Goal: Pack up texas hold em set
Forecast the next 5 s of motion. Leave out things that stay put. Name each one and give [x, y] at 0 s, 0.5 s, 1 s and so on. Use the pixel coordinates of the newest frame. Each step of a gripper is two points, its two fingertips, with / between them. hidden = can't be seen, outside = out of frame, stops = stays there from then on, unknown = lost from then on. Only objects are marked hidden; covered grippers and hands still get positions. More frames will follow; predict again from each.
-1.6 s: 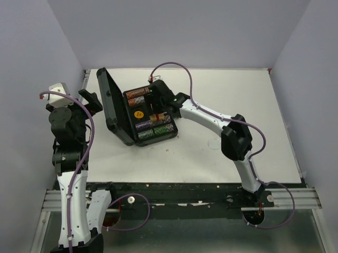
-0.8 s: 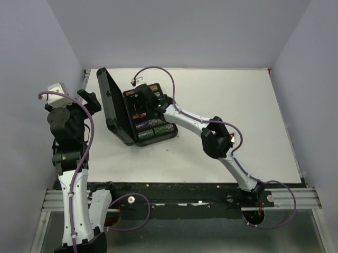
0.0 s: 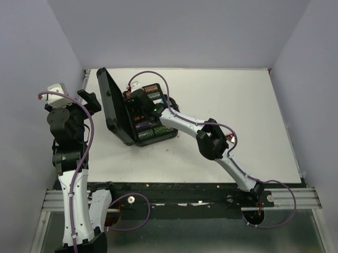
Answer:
robot's right gripper: [131, 111]/[142, 106] [131, 113]/[142, 108] [132, 114]/[142, 109] [132, 114]/[142, 109] [134, 118]/[148, 111] [130, 107]/[140, 102] [129, 111]/[139, 105] [132, 109]/[141, 105] [131, 111]/[141, 105] [134, 106]/[146, 101] [136, 106]/[144, 103]

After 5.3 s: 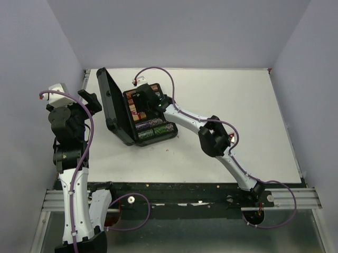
robot's right gripper: [136, 107]/[143, 104] [133, 110]/[146, 104] [131, 113]/[145, 107] [133, 114]/[142, 110] [133, 115]/[143, 111] [133, 115]/[143, 110] [133, 116]/[143, 111] [135, 115]/[145, 112] [130, 117]/[145, 111] [133, 112]/[147, 107] [133, 110]/[148, 105]

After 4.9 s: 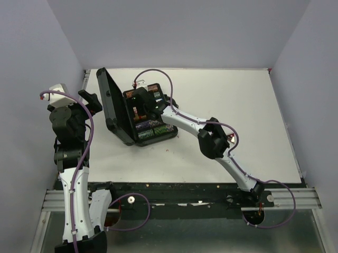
robot's right gripper: [133, 111]/[148, 105] [133, 107]/[148, 102] [126, 102]/[139, 95] [125, 110]/[136, 102] [126, 114]/[136, 105] [126, 116]/[136, 106] [126, 116]/[137, 106] [136, 107]/[150, 99] [190, 122]/[207, 120] [209, 141]/[225, 143] [209, 144]/[223, 146]

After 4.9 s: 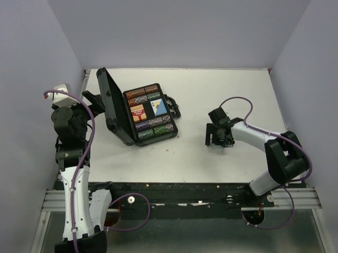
clear round dealer button: [214, 143] [215, 143] [193, 129] [163, 110] [158, 106] stops
robot's right gripper: [209, 144]/[223, 146] [210, 144]/[221, 145] [192, 126]/[203, 126] [156, 109]/[166, 106] [154, 107]/[164, 104] [151, 110]/[165, 105] [160, 105]/[176, 100] [212, 120]/[228, 122] [221, 130]/[237, 134] [221, 136]/[237, 139] [223, 135]/[236, 139]

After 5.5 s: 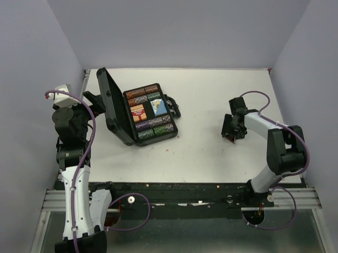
black poker case: [138, 109] [138, 109] [138, 109] [138, 109] [138, 109] [138, 109] [138, 109] [138, 109] [138, 109] [141, 109] [148, 108]
triangular all-in marker: [230, 138] hidden hidden hidden hidden [138, 112] [138, 112] [138, 112] [138, 112] [138, 112] hidden
robot's left gripper: [81, 102]/[100, 95] [81, 102]/[100, 95] [81, 102]/[100, 95] [81, 102]/[100, 95] [81, 102]/[100, 95] [81, 102]/[100, 95] [81, 102]/[100, 95] [88, 104]/[106, 98] [97, 105]/[114, 100] [109, 107]/[124, 102] [140, 108]/[154, 110]
robot's right gripper: [224, 136]/[235, 138] [193, 125]/[204, 125] [140, 118]/[151, 114] [136, 117]/[146, 112] [133, 115]/[143, 111] [132, 115]/[142, 111] [130, 116]/[142, 111] [135, 115]/[148, 108] [169, 98]/[185, 96] [183, 104]/[199, 103] [192, 105]/[207, 108]

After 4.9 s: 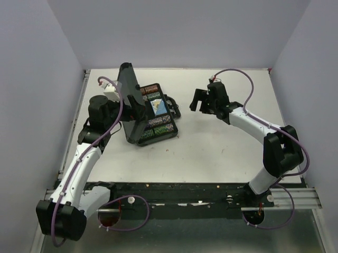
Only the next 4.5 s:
black poker case: [147, 108] [153, 112] [151, 112] [144, 113] stops
robot's left gripper: [131, 106]/[146, 107] [143, 105]/[158, 109] [140, 103]/[156, 105] [139, 103]/[155, 105] [144, 110]/[155, 111] [149, 115]/[153, 115] stops
robot's right gripper: [191, 106]/[206, 108] [191, 103]/[203, 106] [171, 125]/[179, 125] [156, 141]/[163, 136] [175, 114]/[183, 115] [170, 113]/[176, 116] [168, 113]/[171, 115] [164, 108]/[167, 110] [158, 109]/[161, 110] [167, 106]/[169, 107]

